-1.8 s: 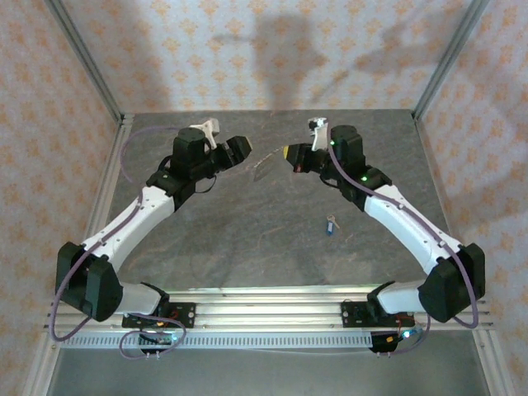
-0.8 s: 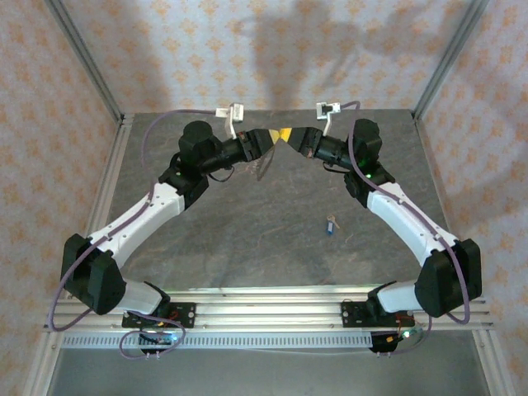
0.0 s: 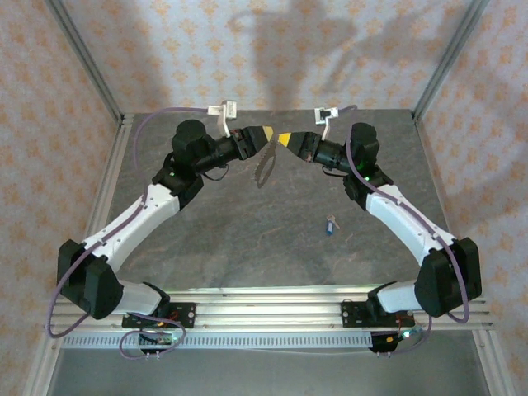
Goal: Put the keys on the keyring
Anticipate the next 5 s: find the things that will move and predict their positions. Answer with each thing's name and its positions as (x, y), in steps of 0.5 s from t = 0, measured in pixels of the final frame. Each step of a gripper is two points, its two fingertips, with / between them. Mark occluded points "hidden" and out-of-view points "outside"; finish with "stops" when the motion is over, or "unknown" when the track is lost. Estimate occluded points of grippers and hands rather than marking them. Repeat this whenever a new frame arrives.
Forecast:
metal keyring plate with rings: (266, 163) (265, 167) (264, 167) (266, 173) (265, 194) (252, 204) (259, 214) (259, 207) (260, 176) (256, 181) (240, 199)
robot's left gripper: (266, 131)/(271, 130) (272, 137)/(278, 137) (276, 139)/(279, 139) (275, 141)/(281, 141) (255, 145)/(267, 143) (254, 146)/(266, 143) (254, 147)/(267, 145) (255, 148)/(267, 146) (249, 157)/(259, 155) (250, 156)/(259, 154) (239, 150)/(250, 147)
robot's right gripper: (281, 137)/(281, 137) (281, 139)/(281, 139) (281, 142)/(281, 142) (281, 145)/(281, 145) (272, 173)/(272, 173) (275, 199)/(275, 199) (283, 215)/(283, 215) (280, 208)/(280, 208) (279, 157)/(279, 157) (274, 157)/(274, 157) (256, 179)/(256, 179)

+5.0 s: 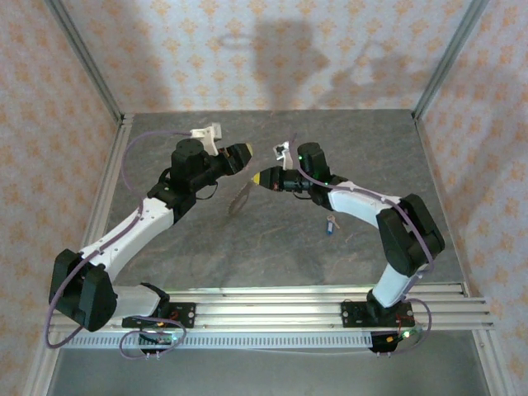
metal keyring plate with rings: (240, 199) (247, 220) (250, 224) stops
robot's right gripper: (255, 179)/(255, 179) (272, 217)/(272, 217) (274, 209)/(284, 210) (281, 221)/(290, 221) (278, 222)/(286, 222) (272, 220)/(279, 219) stops

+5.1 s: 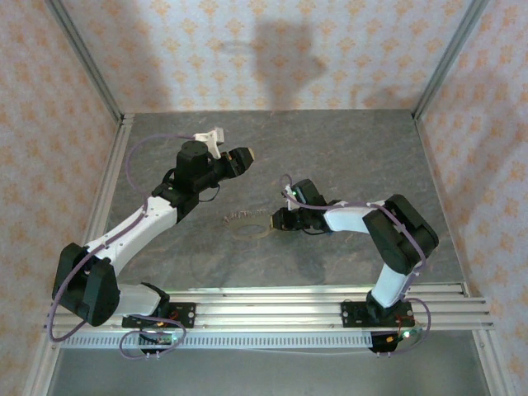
metal keyring plate with rings: (250, 224) (250, 224) (250, 224) (250, 224) (250, 224) (258, 205) (278, 161) (284, 162) (273, 169) stops
robot's left gripper: (241, 156)/(252, 152) (241, 156)/(252, 152) (241, 156)/(252, 152) (241, 156)/(252, 152) (241, 156)/(252, 152) (228, 154)/(242, 148) (237, 141)/(248, 139) (252, 123)/(257, 123) (272, 135)/(276, 136) (274, 136)/(278, 137) (270, 138)/(276, 139)
robot's right gripper: (273, 222)/(277, 222) (274, 220)/(277, 220) (273, 220)/(276, 220) (273, 220)/(276, 220) (274, 221)/(274, 221) (273, 190)/(273, 190) (286, 144)/(286, 144) (281, 142)/(281, 142) (280, 140)/(280, 140) (281, 142)/(281, 142) (282, 144)/(282, 144)

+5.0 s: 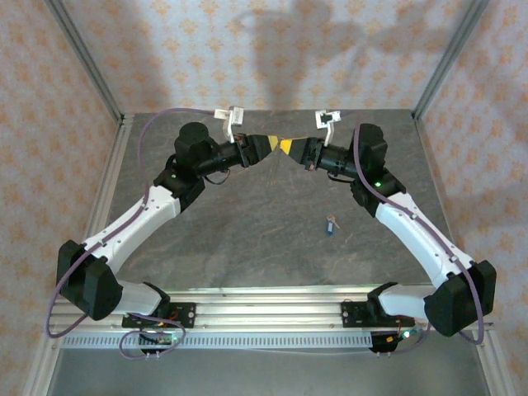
metal keyring plate with rings: (274, 166) (275, 164) (279, 166) (286, 163) (289, 167) (290, 175) (290, 168) (295, 172) (295, 178) (296, 174) (292, 169)
robot's left gripper: (270, 138)/(276, 139) (276, 139)/(281, 140) (281, 140)/(282, 141) (284, 139)/(284, 139) (285, 143)/(285, 143) (289, 145)/(289, 145) (292, 148)/(292, 148) (295, 147)/(295, 147) (295, 148)/(295, 148) (294, 146)/(295, 146) (272, 136)/(277, 133)
robot's right gripper: (282, 144)/(282, 144) (283, 143)/(283, 143) (283, 144)/(283, 144) (286, 142)/(289, 142) (305, 136)/(310, 138) (304, 141)/(307, 145) (302, 149)/(304, 152) (301, 148)/(303, 150) (300, 149)/(301, 150) (300, 149)/(300, 149) (304, 143)/(304, 143)

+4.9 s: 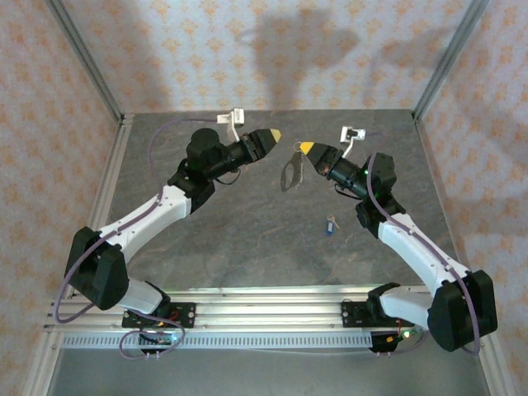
metal keyring plate with rings: (292, 170) (292, 165) (290, 158) (290, 164) (290, 169) (292, 168) (293, 165) (310, 163) (306, 166) (303, 173) (301, 171)
robot's left gripper: (274, 136)/(279, 133) (280, 134)/(283, 132) (285, 136)/(287, 134) (287, 139)/(290, 137) (289, 141)/(291, 140) (290, 140)/(291, 140) (292, 140)/(292, 140) (300, 138)/(300, 138) (303, 144)/(303, 144) stops
robot's right gripper: (303, 145)/(303, 145) (305, 138)/(305, 138) (299, 140)/(299, 140) (299, 140)/(299, 140) (297, 140)/(297, 140) (297, 140)/(297, 140) (299, 141)/(299, 142) (322, 136)/(324, 140) (319, 139)/(320, 142) (310, 142)/(311, 145) (309, 146)/(309, 146)

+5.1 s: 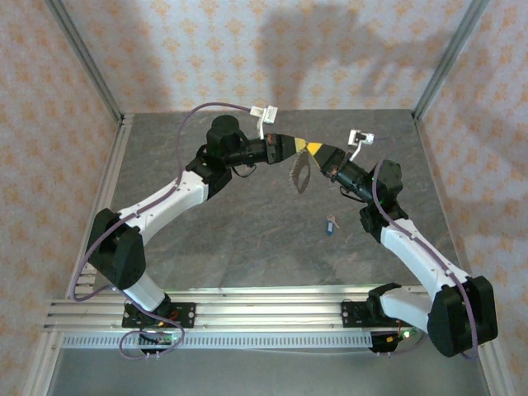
metal keyring plate with rings: (300, 171) (303, 164) (299, 167) (297, 166) (298, 167) (298, 169) (301, 172) (297, 176) (291, 177) (291, 179) (288, 186)
robot's left gripper: (303, 142)/(304, 142) (281, 138)/(286, 133) (290, 137)/(293, 134) (294, 140)/(297, 138) (298, 142)/(300, 140) (300, 143)/(301, 142) (301, 143)/(301, 143) (295, 150)/(295, 150) (291, 152)/(291, 152) (292, 151)/(292, 151) (287, 155)/(287, 155)
robot's right gripper: (310, 146)/(310, 146) (309, 144)/(309, 144) (306, 144)/(306, 144) (306, 144)/(306, 144) (306, 144)/(306, 144) (306, 143)/(306, 143) (307, 143)/(307, 144) (333, 147)/(336, 156) (334, 173)/(344, 184) (336, 183)/(348, 193) (338, 205)/(350, 214)

